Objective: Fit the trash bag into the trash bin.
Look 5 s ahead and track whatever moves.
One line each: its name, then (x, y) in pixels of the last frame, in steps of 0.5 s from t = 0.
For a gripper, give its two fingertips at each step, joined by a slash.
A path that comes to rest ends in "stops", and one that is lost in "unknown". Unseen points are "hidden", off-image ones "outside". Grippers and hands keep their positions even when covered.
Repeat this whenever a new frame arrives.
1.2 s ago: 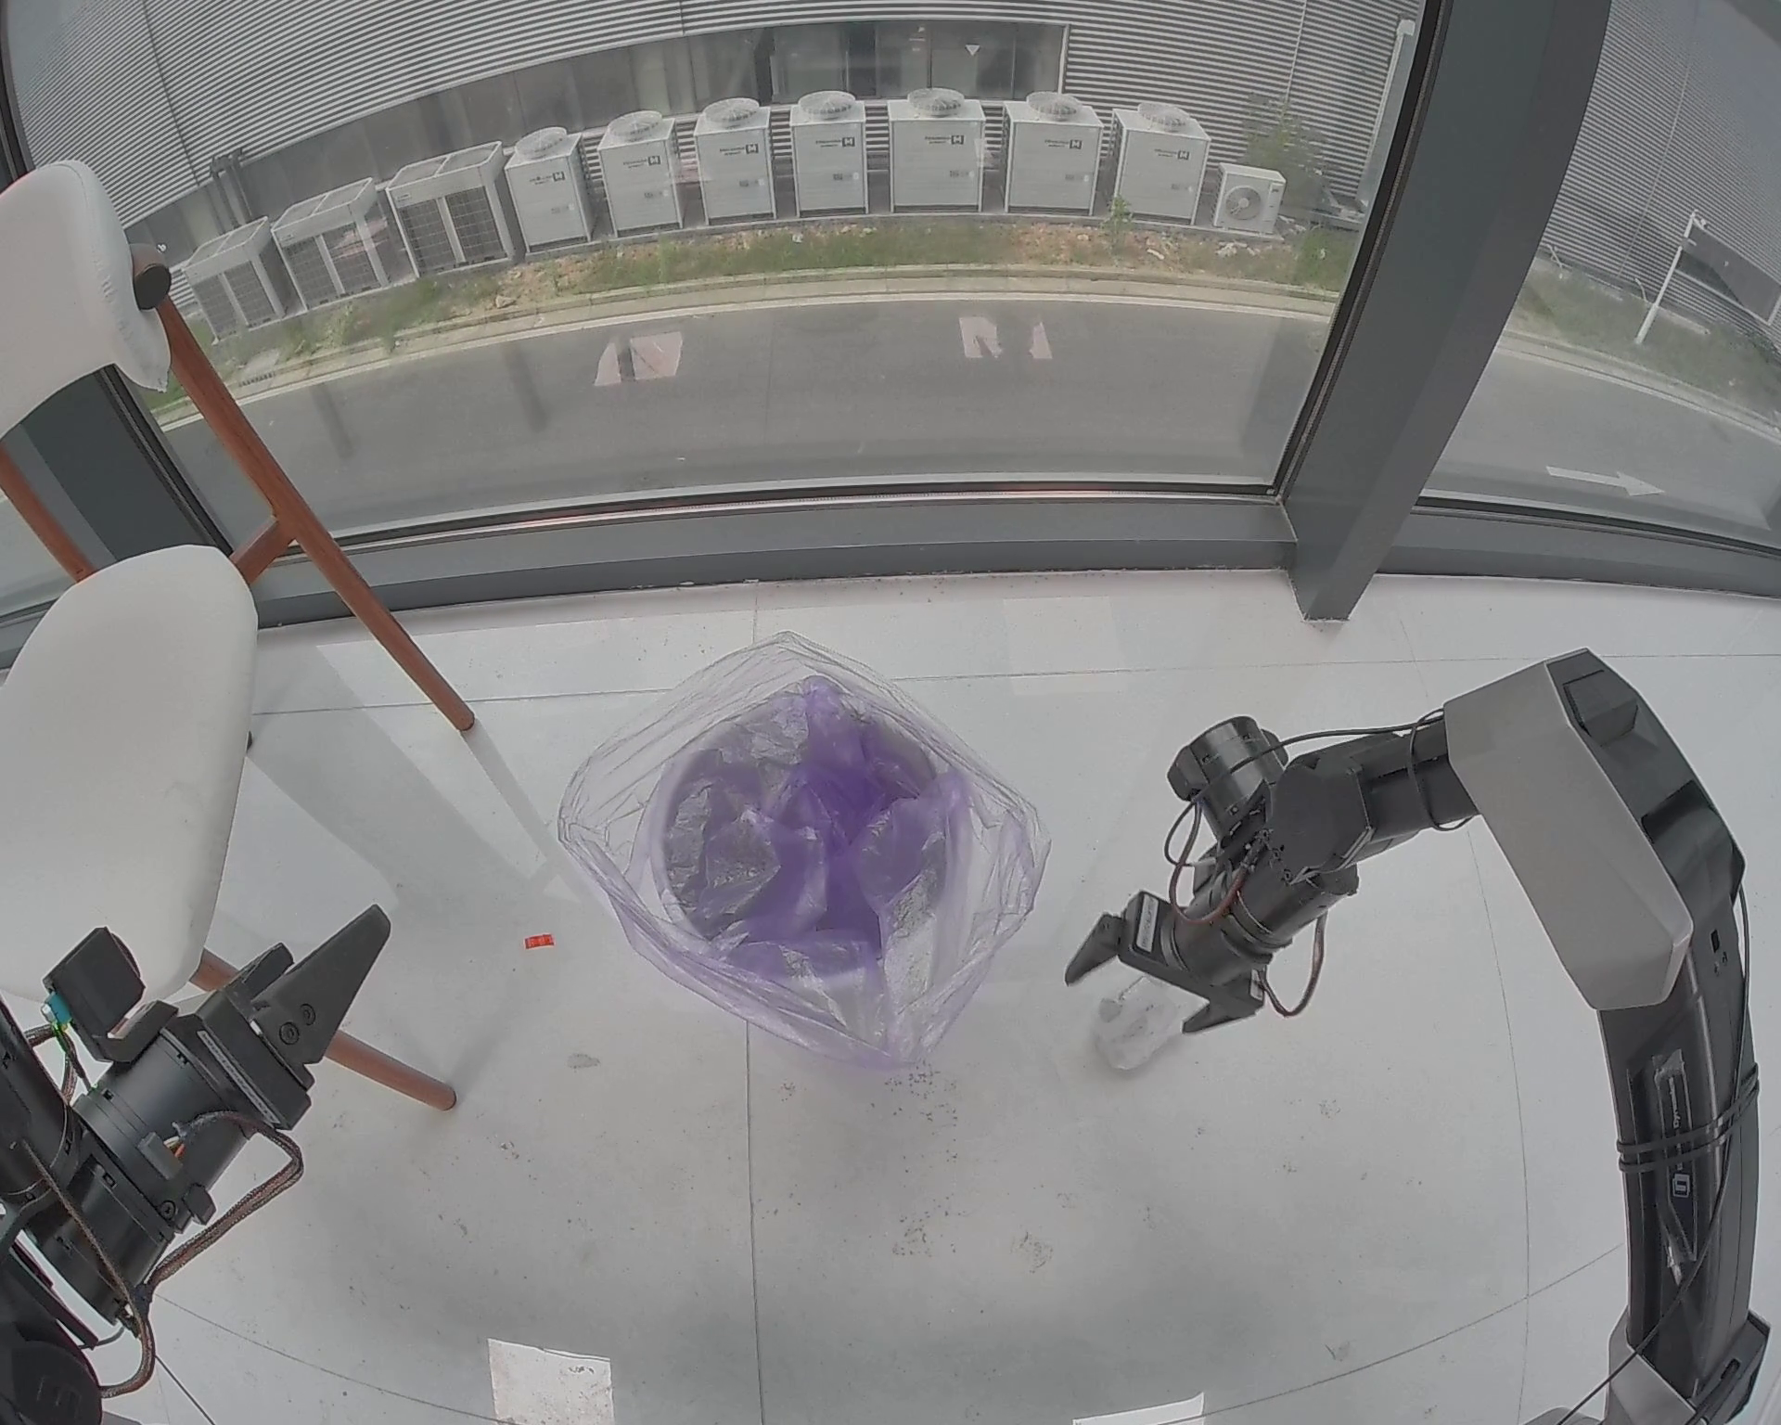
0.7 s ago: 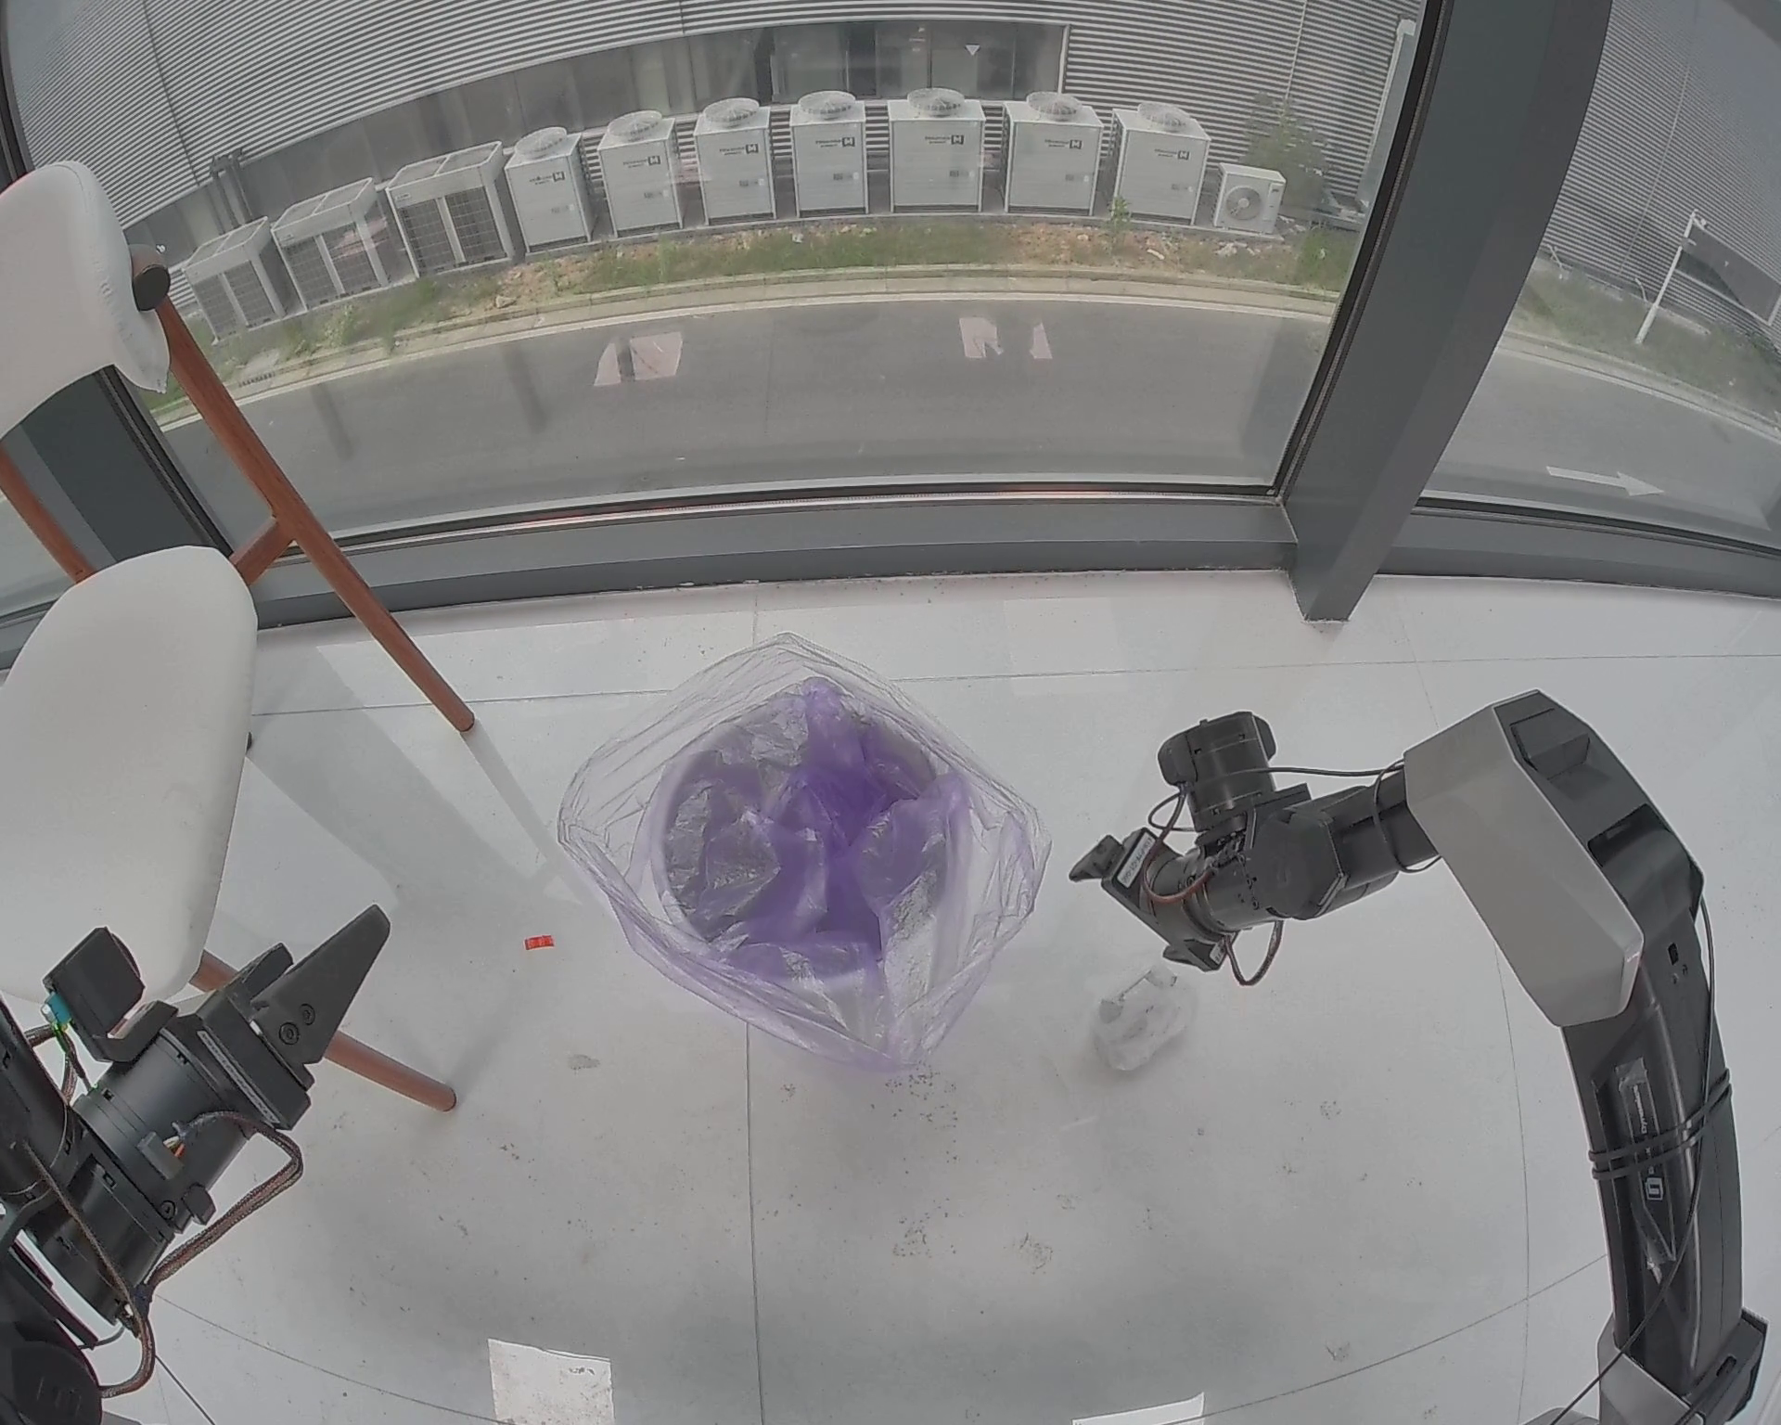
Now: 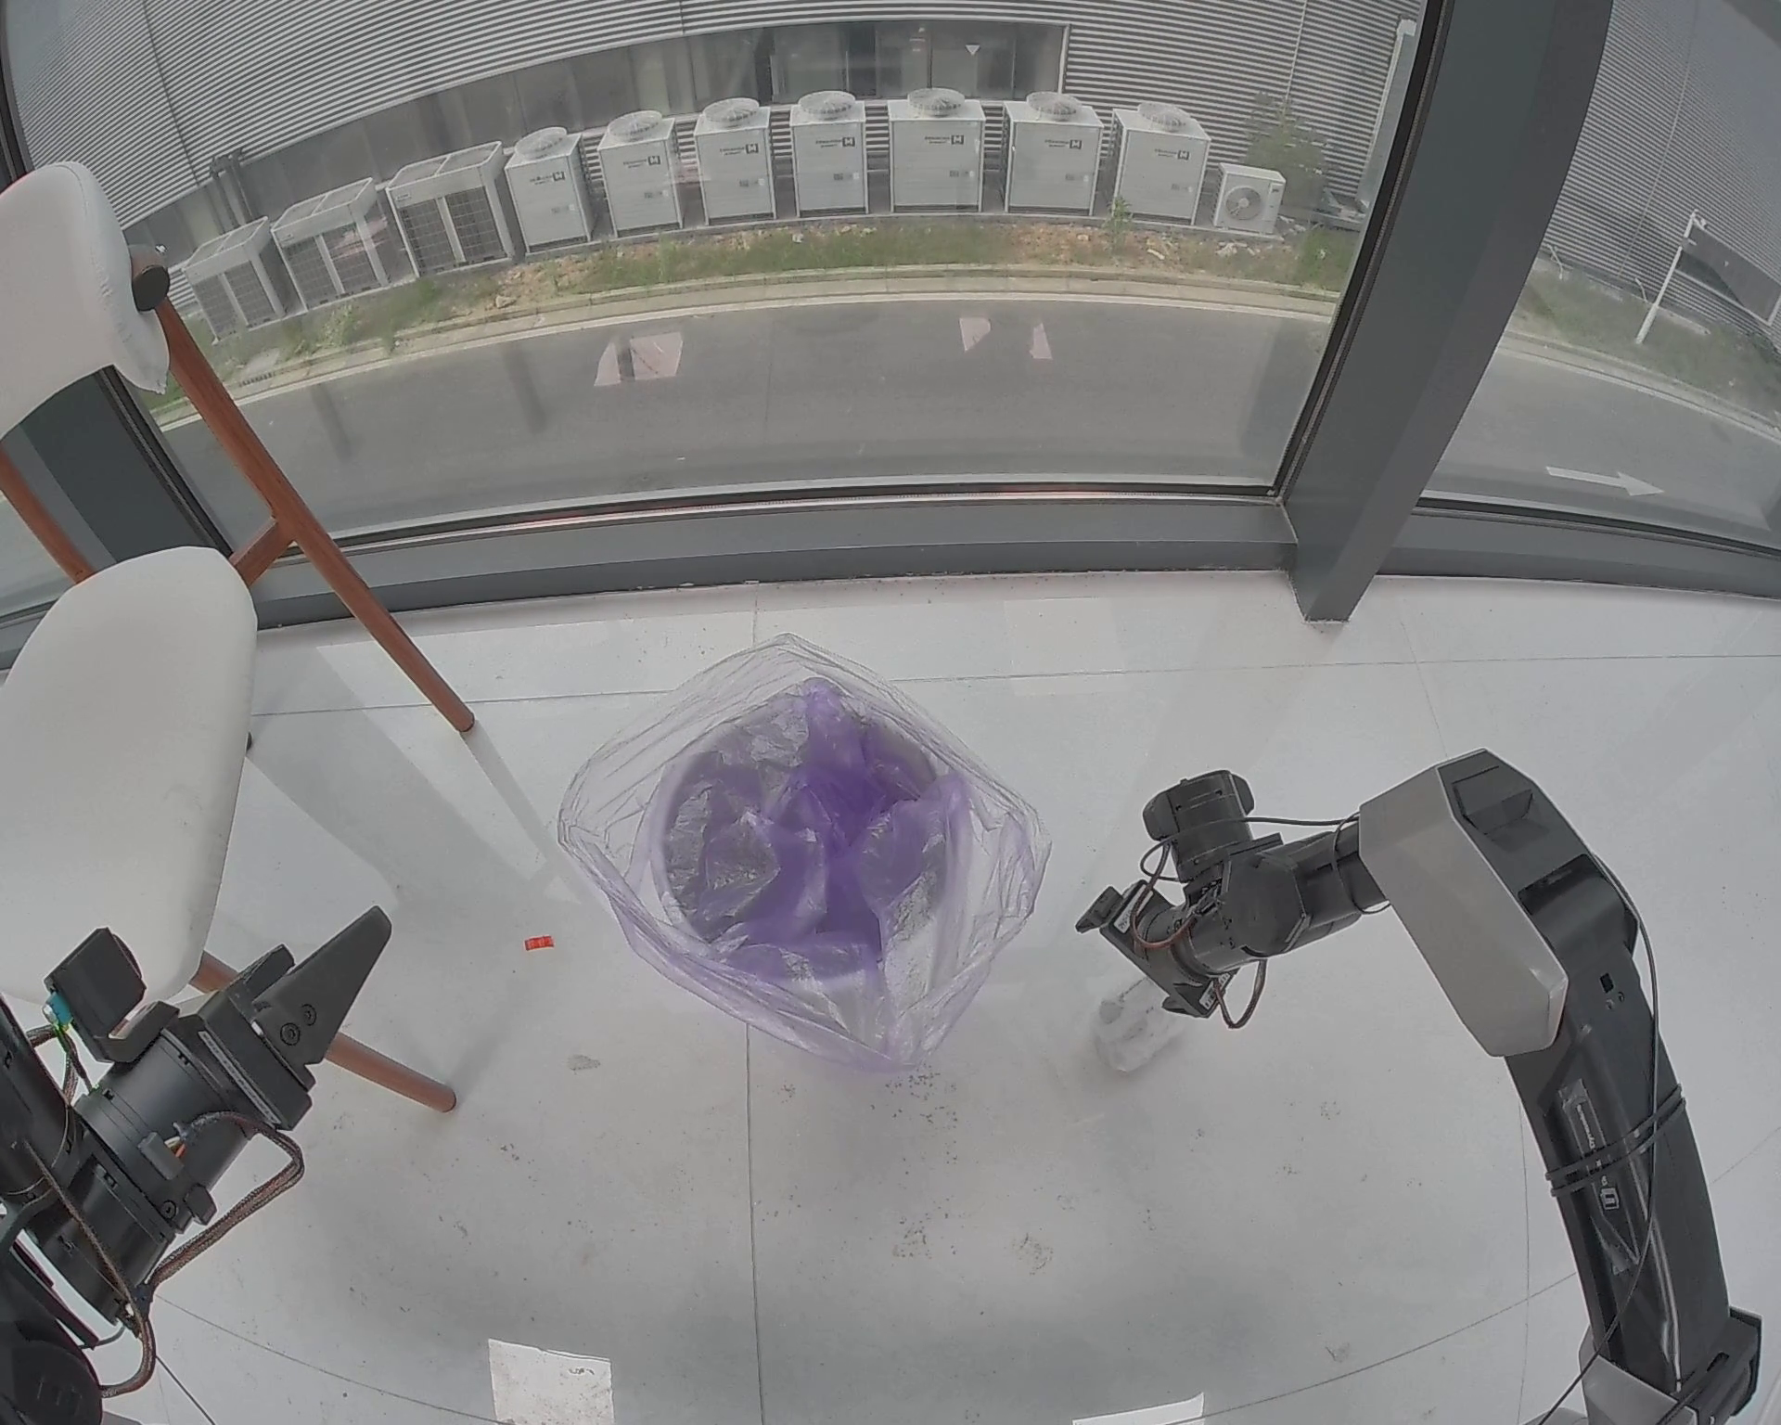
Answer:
crumpled white tissue: (1144, 1019) (1144, 1019) (1155, 1041) (1191, 840) (954, 682) (868, 738) (838, 840) (838, 888) (826, 914) (816, 889) (800, 926)
translucent purple trash bag: (807, 849) (807, 849) (807, 849) (807, 849) (807, 849) (807, 849) (807, 854) (801, 926) (797, 958) stops
robot's left gripper: (290, 958)/(382, 924) (294, 962)/(387, 927) (295, 963)/(389, 929) (295, 962)/(389, 929) (293, 958)/(387, 926) (286, 890)/(372, 868) (293, 887)/(389, 875) (296, 872)/(399, 865) (296, 877)/(400, 871) (289, 872)/(393, 863) (284, 865)/(388, 855)
robot's right gripper: (1085, 930)/(1165, 1001) (1102, 956)/(1168, 1014) (1147, 1022)/(1152, 1026) (1195, 803)/(1201, 810) (992, 671)/(1000, 681) (895, 741)/(903, 749) (860, 844)/(868, 851) (861, 885)/(869, 891) (819, 911)/(827, 916) (831, 912)/(838, 918) (795, 959)/(802, 963)

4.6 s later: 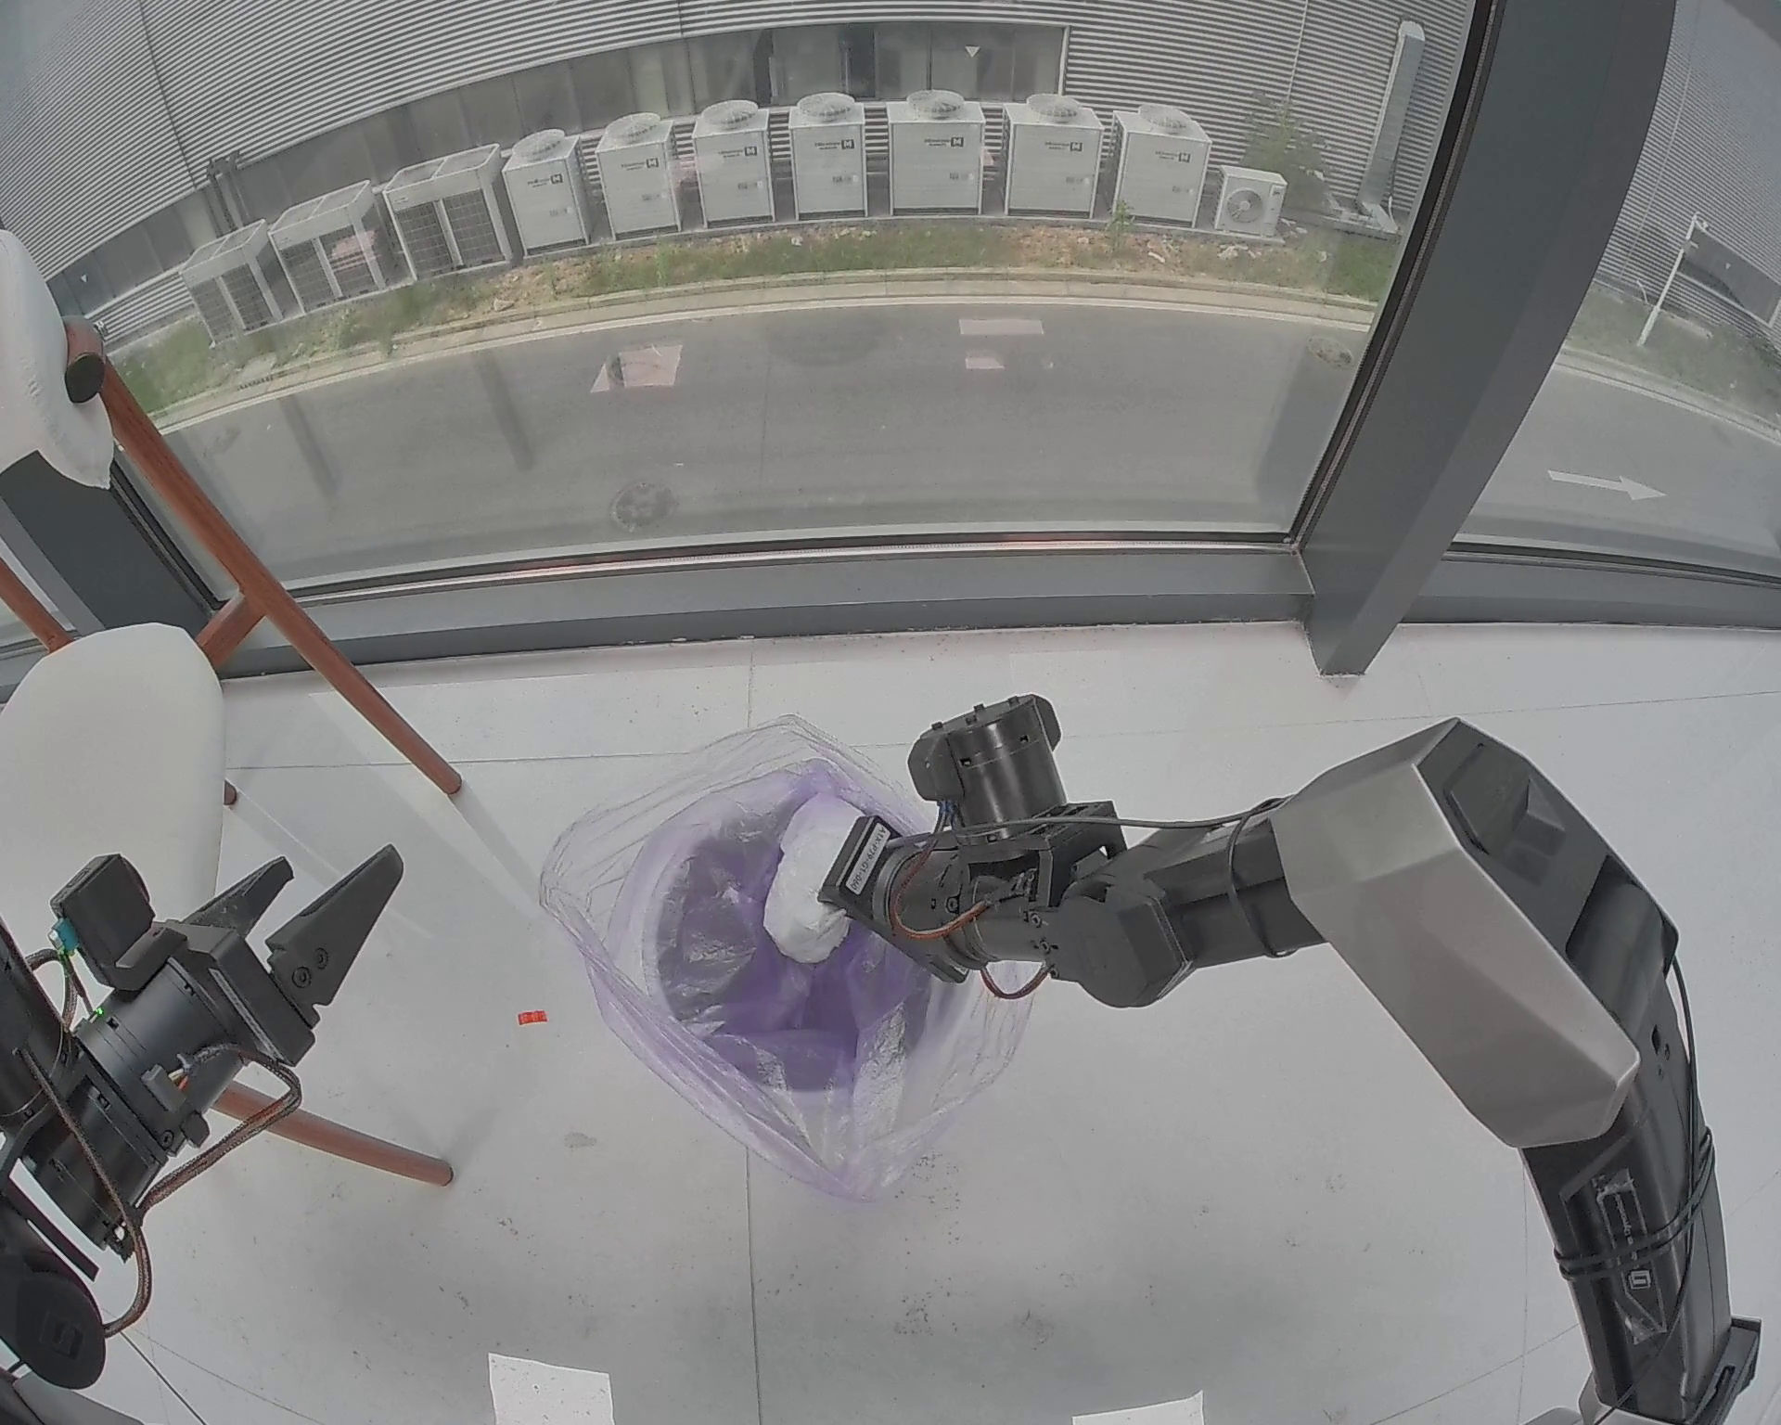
crumpled white tissue: (815, 880) (796, 938) (824, 932) (835, 946) (846, 960) stops
translucent purple trash bag: (790, 949) (788, 955) (793, 957) (800, 934) (807, 910) stops
robot's left gripper: (289, 870)/(393, 861) (280, 864)/(384, 853) (278, 860)/(380, 847) (274, 853)/(375, 839) (223, 857)/(310, 838) (153, 1022)/(239, 1045) (117, 1168)/(234, 1231) (116, 1192)/(255, 1302) (91, 1184)/(223, 1273) (99, 1201)/(233, 1280) (105, 1204)/(240, 1285)
robot's right gripper: (824, 898)/(831, 903) (798, 959)/(806, 964) (824, 953)/(832, 958) (776, 865)/(883, 945) (1128, 645)/(1217, 777) (1605, 738)/(1659, 856) (1685, 1105)/(1773, 1069) (1639, 1212)/(1740, 1135) (1672, 1194)/(1768, 1126) stops

